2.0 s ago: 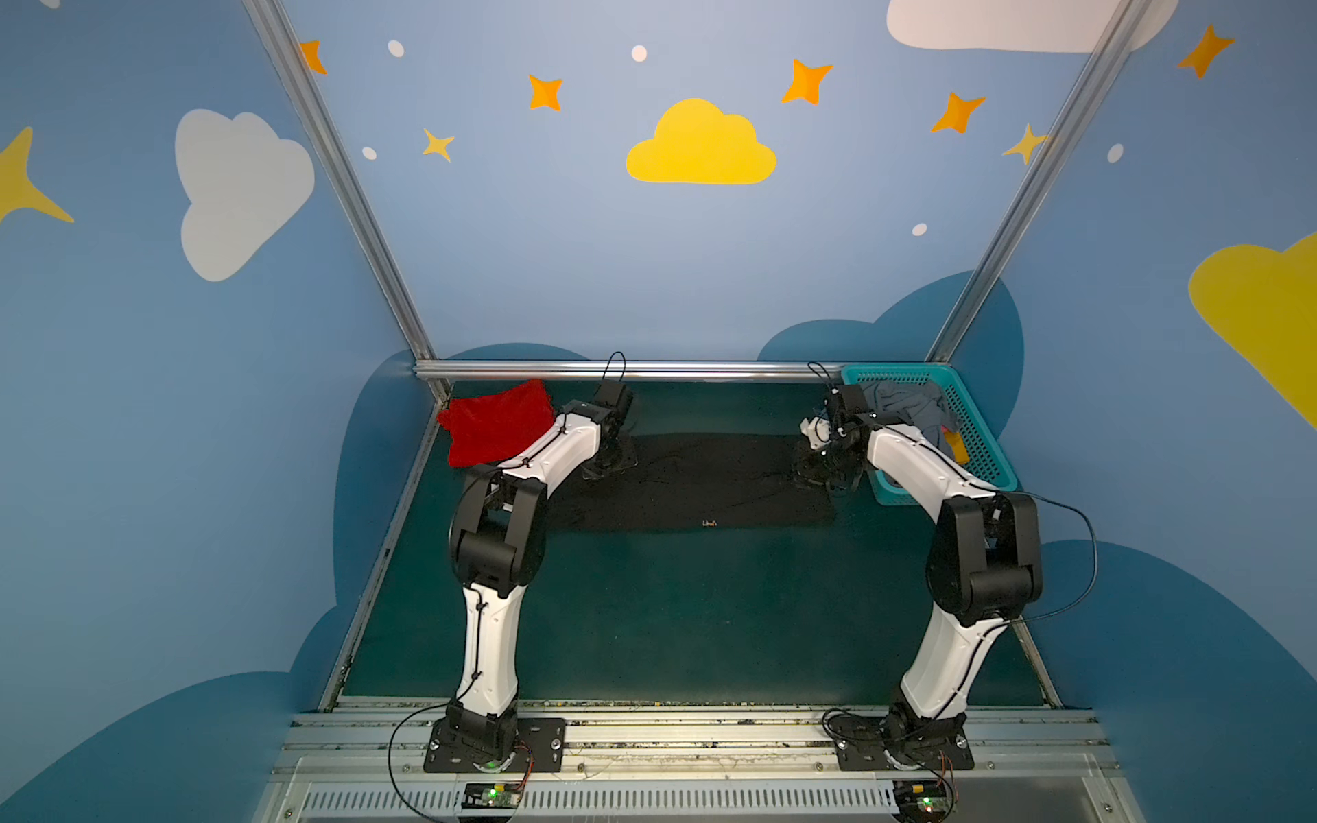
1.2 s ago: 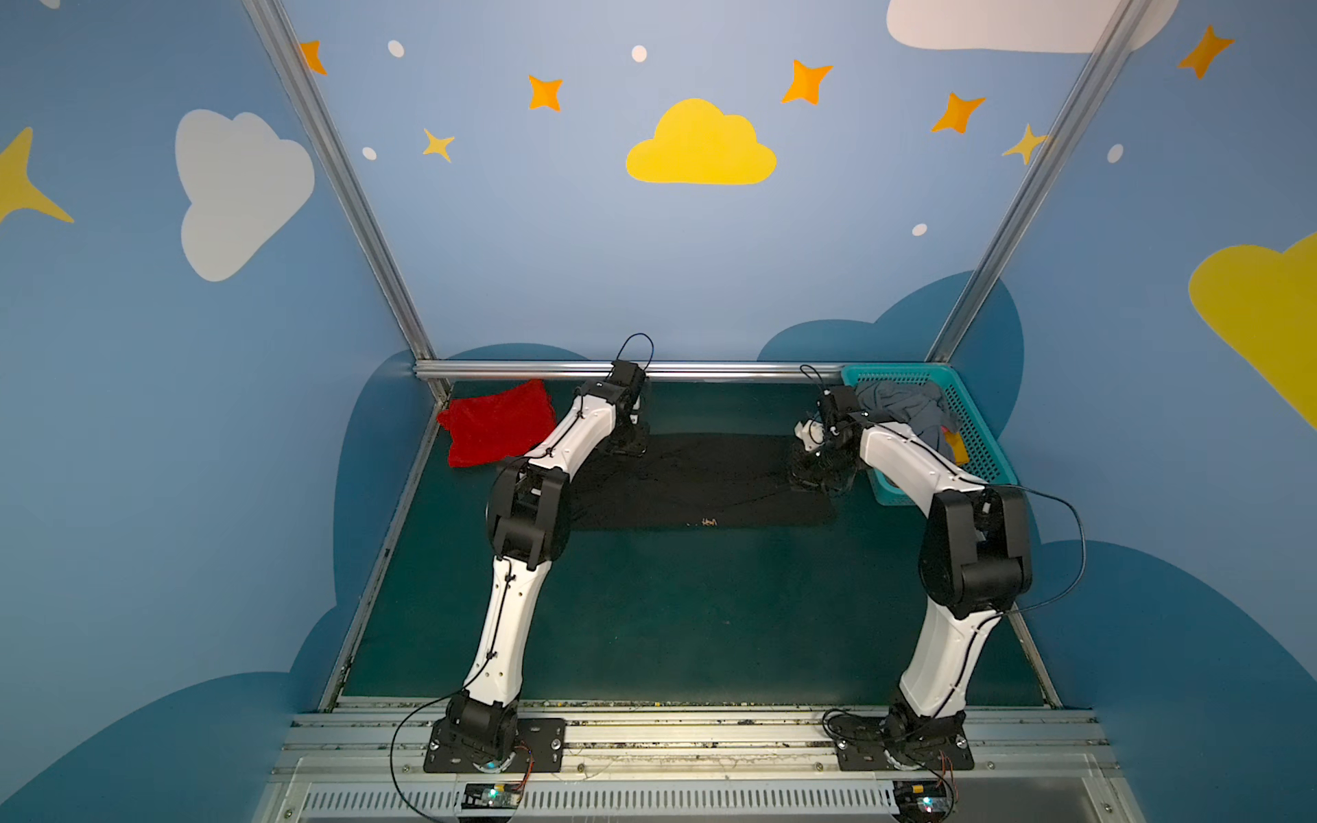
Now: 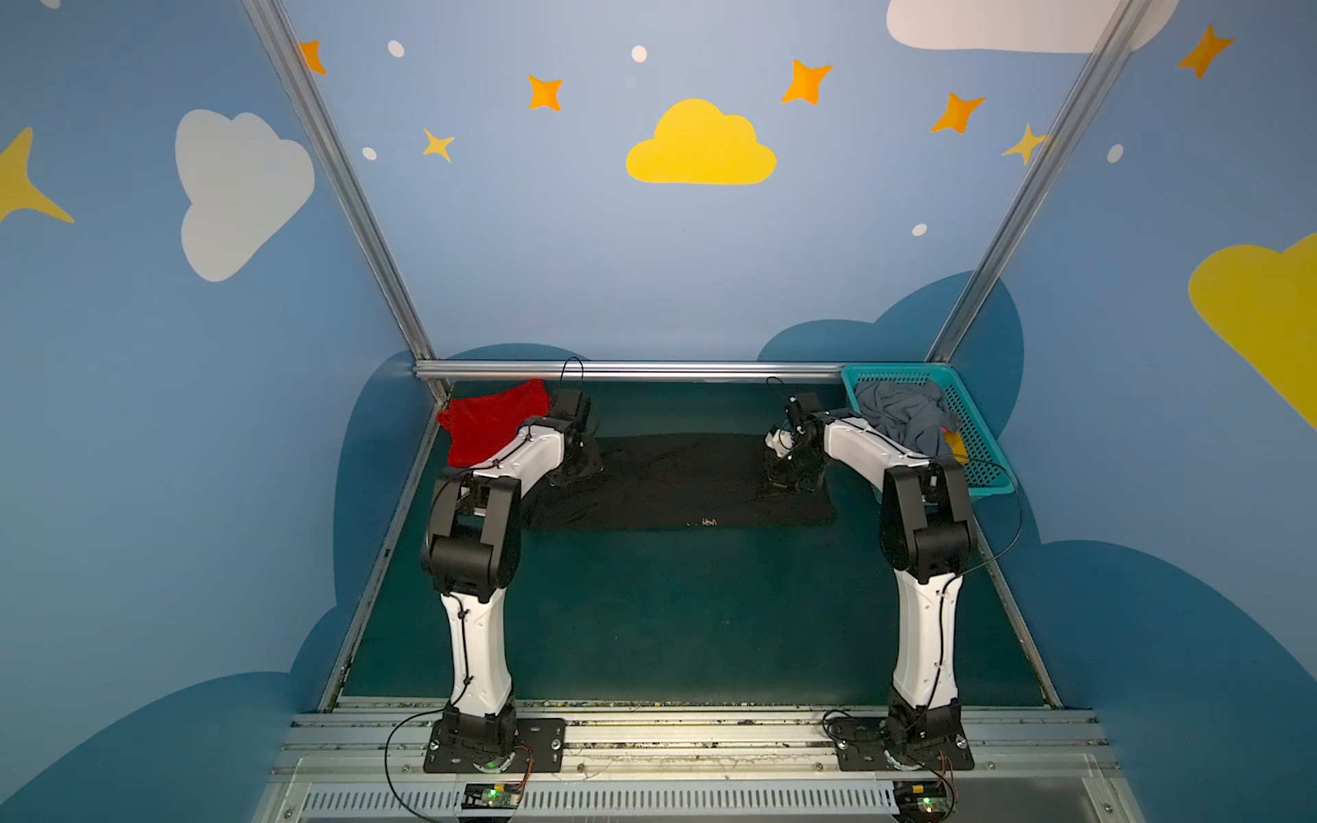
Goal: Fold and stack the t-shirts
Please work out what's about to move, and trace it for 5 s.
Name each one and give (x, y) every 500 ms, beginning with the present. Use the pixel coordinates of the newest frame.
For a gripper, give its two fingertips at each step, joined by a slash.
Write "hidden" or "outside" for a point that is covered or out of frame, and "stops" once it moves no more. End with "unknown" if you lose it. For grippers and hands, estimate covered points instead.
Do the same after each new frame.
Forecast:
black t-shirt with brush-stroke print: (683, 481) (683, 481) (683, 481) (687, 484) (712, 501) (746, 530) (723, 546) (675, 548) (676, 541) (687, 535) (687, 535)
left gripper: (576, 481)/(591, 477) (574, 460)/(589, 456) (564, 467)/(578, 463) (579, 505)/(593, 501) (606, 508)/(621, 504) (638, 496)/(652, 492) (652, 462)/(666, 458) (650, 450)/(665, 446) (648, 446)/(662, 442) (649, 441)/(663, 437) (663, 422)/(676, 417)
right gripper: (768, 488)/(782, 494) (777, 495)/(792, 502) (763, 442)/(778, 449) (776, 460)/(790, 466) (795, 495)/(810, 501) (801, 549)/(817, 555) (756, 595)/(772, 600) (698, 614)/(713, 622) (703, 605)/(718, 612) (714, 594)/(728, 601) (722, 586)/(735, 596)

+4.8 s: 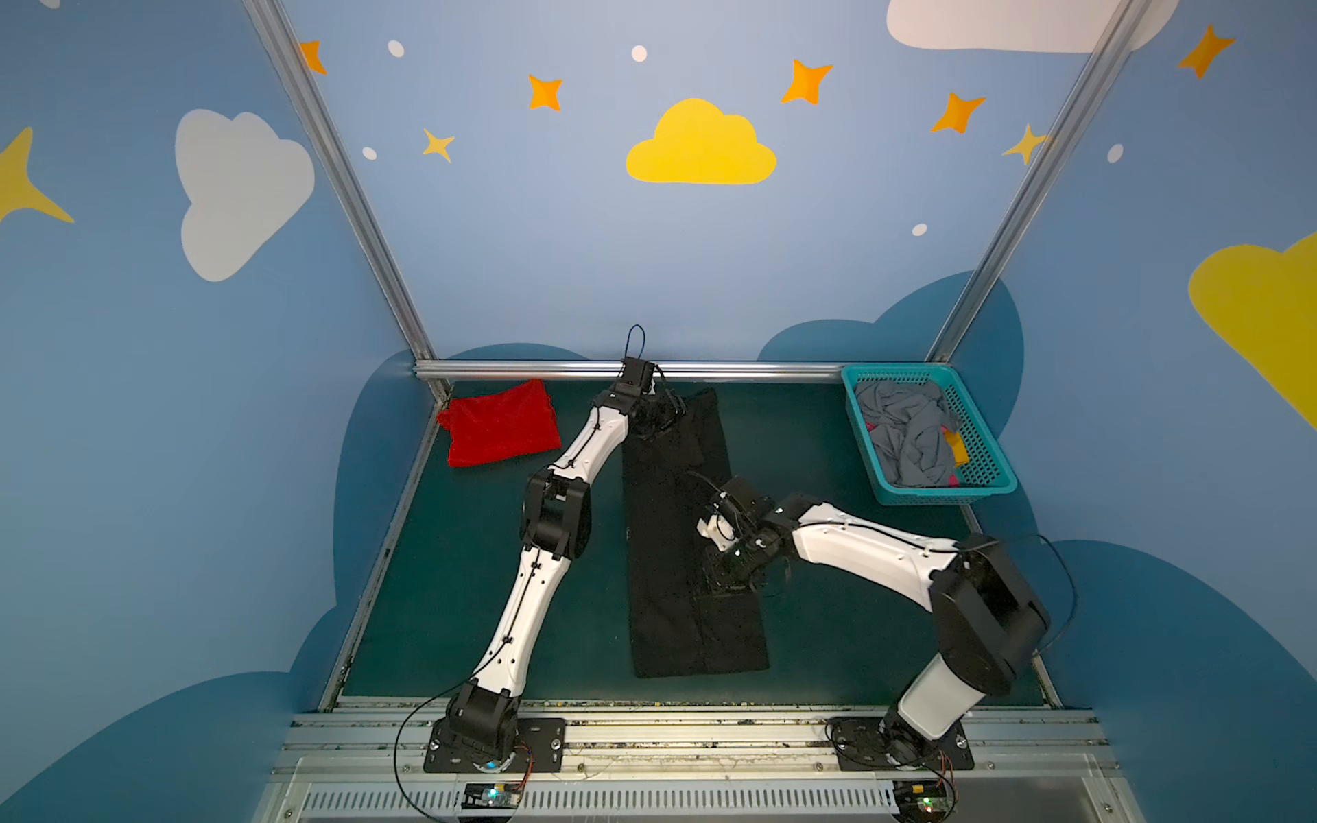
black t-shirt with brush-stroke print: (687, 535) (687, 535) (687, 535) (687, 535) (687, 535) (687, 535) (686, 530) (683, 519) (680, 506) (677, 486) (675, 477)
left gripper: (656, 438)/(671, 434) (670, 410)/(681, 401) (649, 546)/(655, 528) (636, 638)/(641, 624) (643, 661)/(652, 652) (645, 663)/(651, 657) (646, 656)/(650, 652) (646, 636)/(650, 632) (643, 605)/(647, 601) (631, 538)/(635, 534) (627, 500)/(631, 495)
right gripper: (708, 586)/(722, 595) (742, 586)/(752, 600) (764, 609)/(772, 625) (768, 631)/(775, 646) (763, 643)/(771, 655) (762, 648)/(768, 656) (760, 642)/(764, 648) (757, 620)/(762, 626) (753, 589)/(757, 595) (743, 525)/(747, 532) (736, 487)/(740, 493)

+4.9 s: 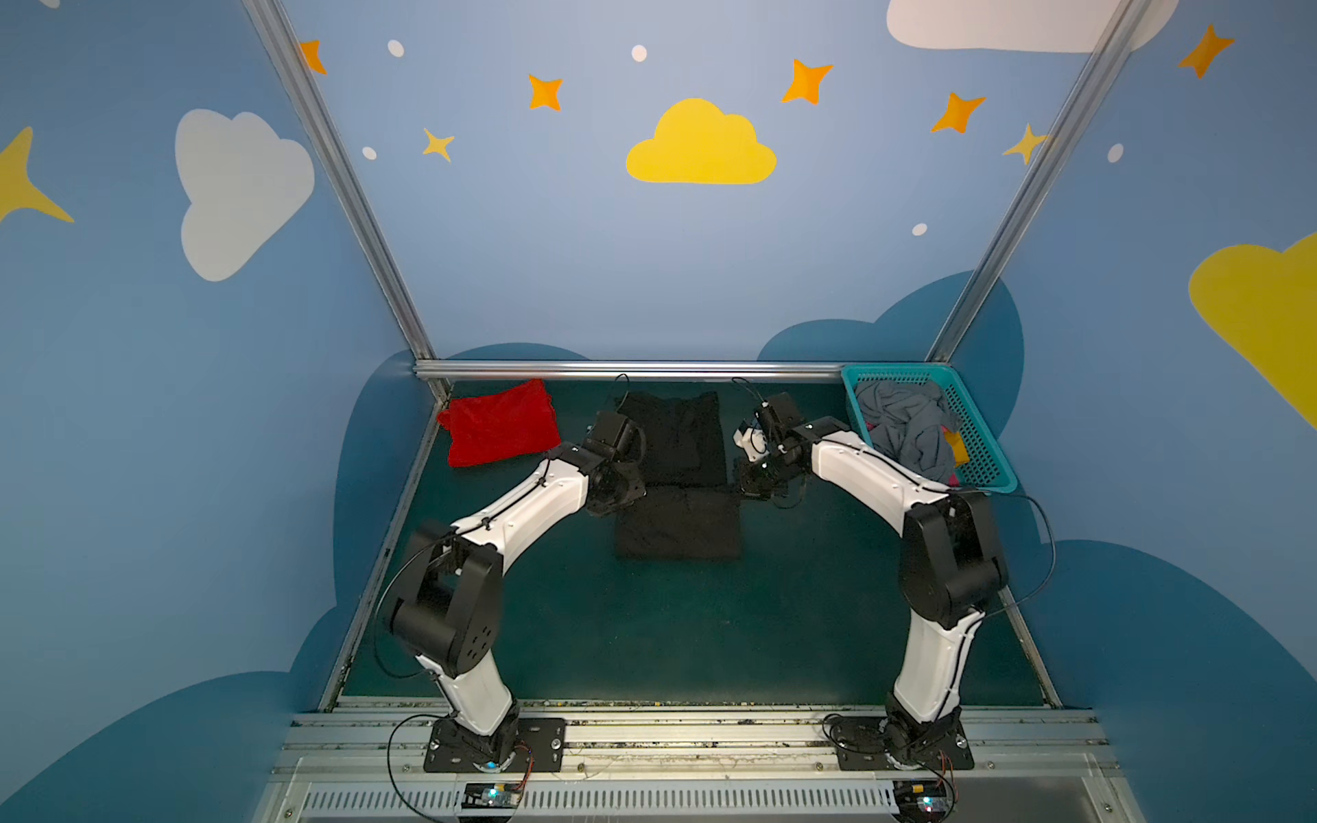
left gripper: (628, 500)/(632, 496) (625, 498)/(629, 494) (623, 495)/(628, 490) (623, 493)/(631, 482) (617, 492)/(628, 473) (601, 490)/(615, 469) (629, 526)/(644, 509) (646, 547)/(661, 533) (646, 547)/(664, 533) (646, 532)/(665, 520) (635, 512)/(653, 500)
right gripper: (737, 488)/(741, 494) (733, 483)/(737, 489) (730, 478)/(735, 485) (729, 472)/(737, 484) (728, 465)/(741, 477) (737, 477)/(751, 488) (711, 490)/(725, 500) (696, 489)/(711, 498) (706, 456)/(719, 464) (703, 474)/(716, 484) (695, 523)/(709, 533)

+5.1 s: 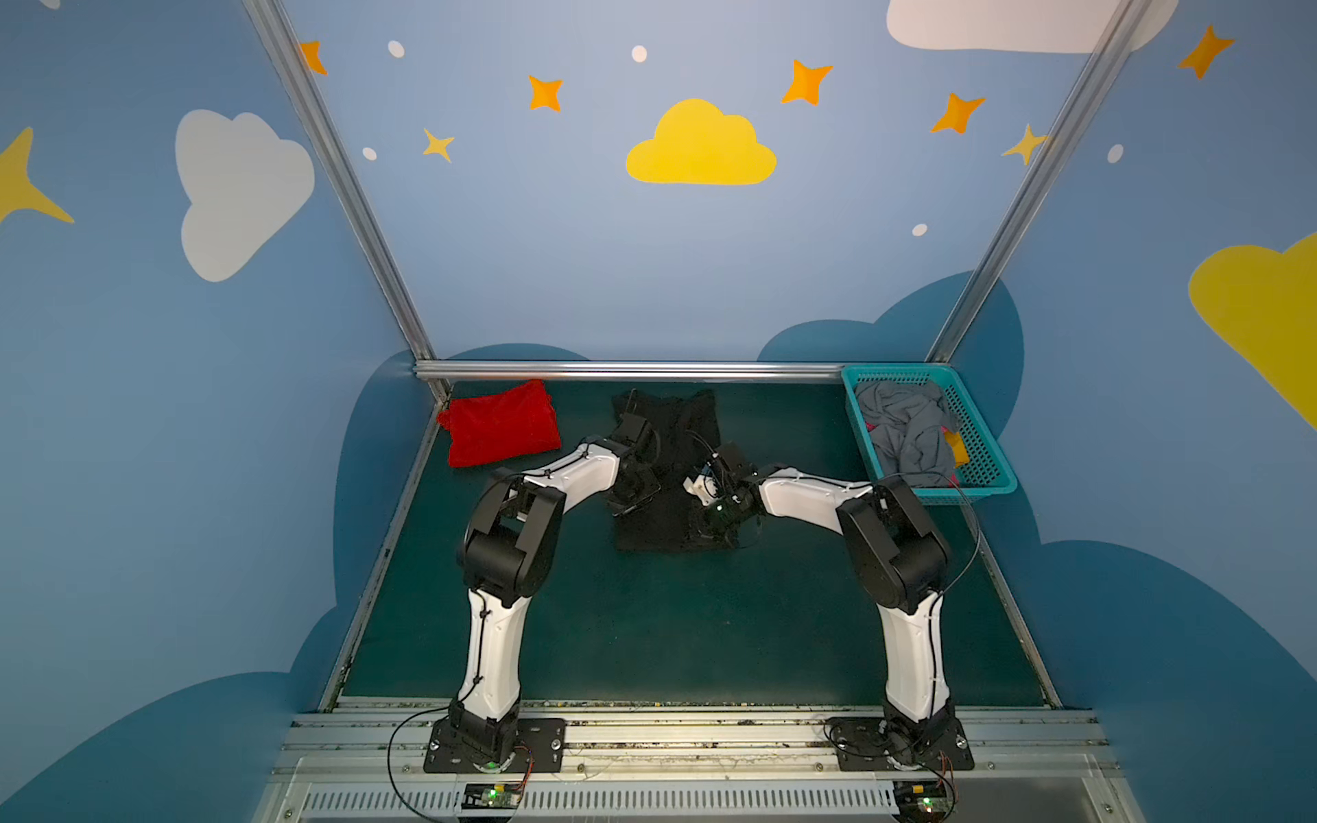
black t-shirt with brush-stroke print: (675, 473) (675, 473) (675, 473) (675, 473) (675, 473) (675, 474) (675, 479) (677, 498) (682, 530) (683, 514) (680, 497)
left gripper: (632, 508)/(650, 496) (625, 467)/(642, 455) (605, 447)/(620, 432) (612, 523)/(625, 507) (620, 552)/(631, 539) (624, 546)/(630, 540) (626, 551)/(631, 546) (628, 574)/(632, 570) (619, 607)/(623, 603) (626, 559)/(630, 555) (623, 501)/(627, 497)
right gripper: (694, 533)/(708, 543) (694, 535)/(708, 545) (708, 509)/(721, 521) (733, 520)/(744, 534) (737, 533)/(746, 544) (739, 534)/(743, 541) (742, 542)/(746, 548) (745, 562)/(749, 568) (764, 603)/(768, 609) (768, 558)/(772, 565) (754, 489)/(758, 495)

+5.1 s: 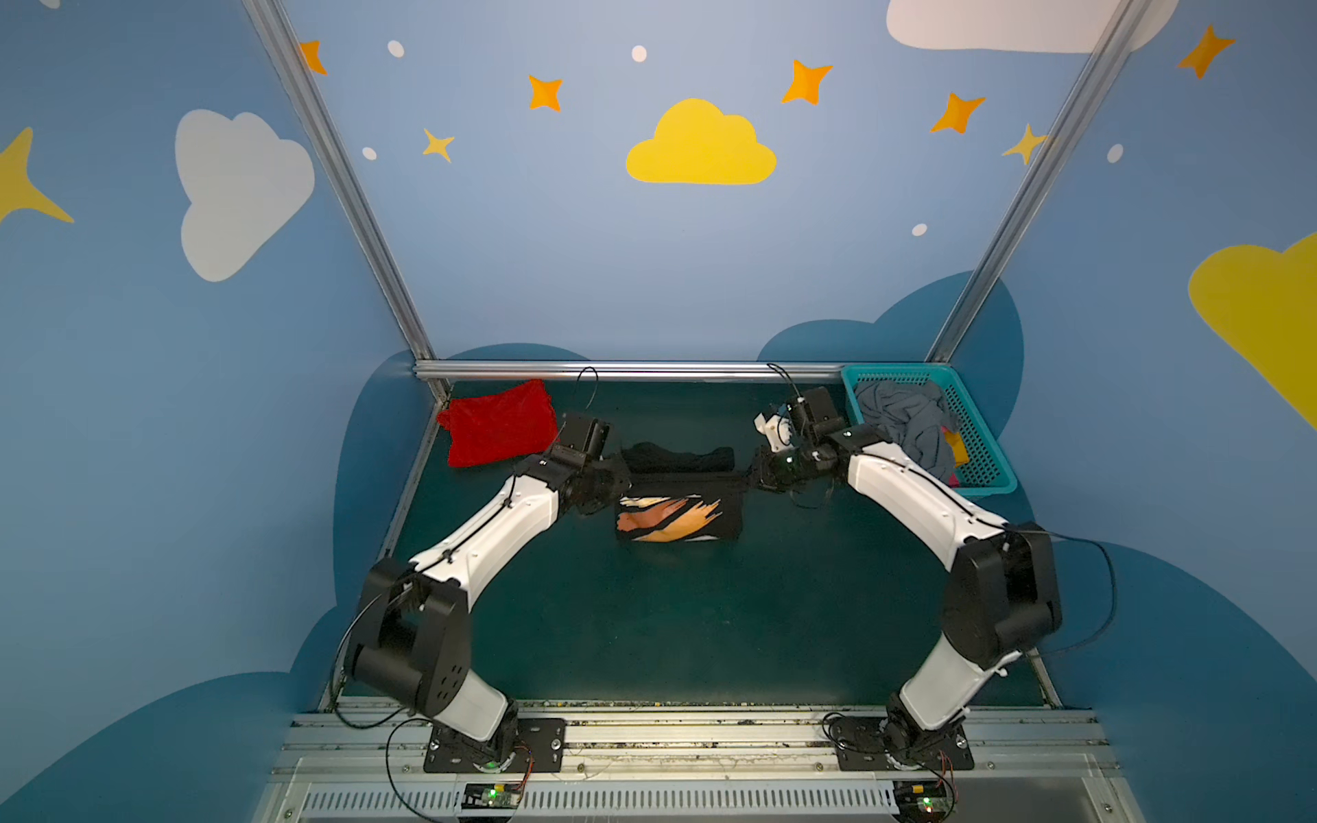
left gripper: (621, 490)/(626, 486) (625, 462)/(629, 458) (630, 446)/(636, 440) (635, 450)/(643, 441) (640, 461)/(650, 449) (640, 446)/(652, 436) (640, 444)/(654, 430) (640, 444)/(652, 430) (637, 464)/(651, 450) (634, 451)/(646, 436) (626, 465)/(640, 451)
right gripper: (751, 475)/(755, 481) (741, 451)/(745, 457) (740, 440)/(746, 448) (733, 442)/(741, 452) (722, 446)/(733, 459) (716, 434)/(728, 446) (722, 440)/(733, 453) (725, 440)/(738, 454) (712, 473)/(727, 485) (714, 469)/(728, 484) (743, 463)/(755, 477)

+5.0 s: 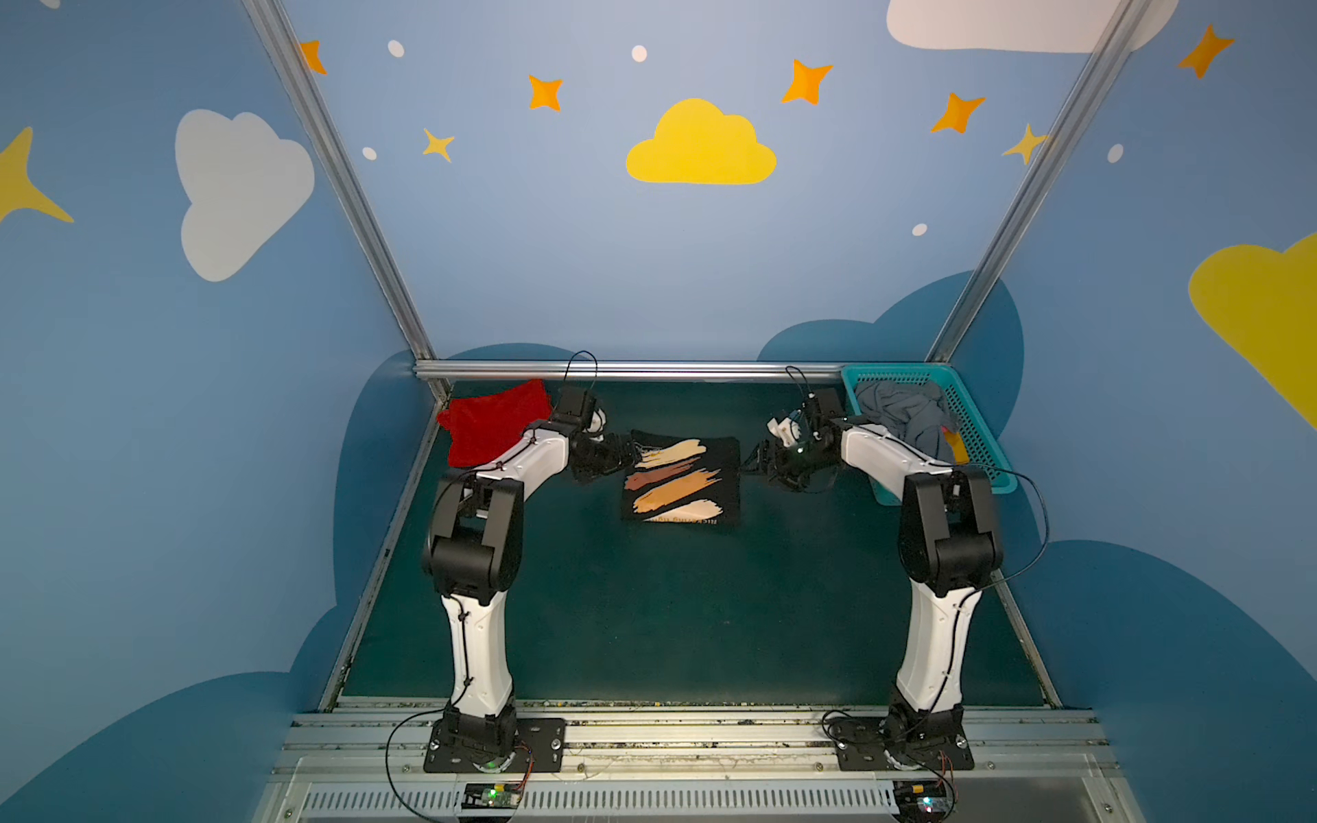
black t-shirt with brush-stroke print: (683, 481) (683, 481) (687, 481) (691, 480) (676, 473) (629, 454) (599, 433) (570, 424) (548, 417) (528, 406) (512, 399)
left gripper: (626, 465)/(640, 451) (630, 475)/(646, 457) (638, 477)/(650, 462) (647, 479)/(654, 468) (635, 467)/(639, 461) (595, 436)/(599, 430) (585, 402)/(589, 395) (561, 390)/(565, 383) (541, 382)/(545, 376) (526, 373)/(530, 367) (506, 366)/(510, 360)

